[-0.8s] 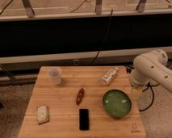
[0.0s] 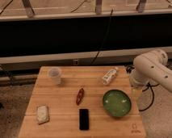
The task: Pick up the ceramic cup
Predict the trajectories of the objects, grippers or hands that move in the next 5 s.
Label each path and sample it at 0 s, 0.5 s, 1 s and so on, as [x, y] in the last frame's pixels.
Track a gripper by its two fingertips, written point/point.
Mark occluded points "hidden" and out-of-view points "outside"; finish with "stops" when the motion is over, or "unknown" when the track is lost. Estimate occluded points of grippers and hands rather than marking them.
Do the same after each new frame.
robot's right gripper: [133, 100]/[128, 80] [133, 100]/[128, 80] [129, 98]/[124, 78] [122, 94]/[114, 76] [113, 90]/[104, 73] [107, 86]/[97, 69] [103, 81]/[92, 65] [100, 79]/[88, 64] [97, 78]/[84, 63] [92, 77]/[79, 63] [86, 76]/[73, 62]

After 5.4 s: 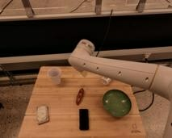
robot's right gripper: [85, 76]/[71, 62] [79, 76]/[66, 63] [76, 77]/[63, 65] [73, 79]/[59, 66] [70, 80]/[55, 68] [68, 82]/[54, 71] [67, 83]/[53, 74] [67, 85]/[53, 76] [68, 85]/[53, 77] [64, 84]/[57, 80] [61, 80]/[60, 80]

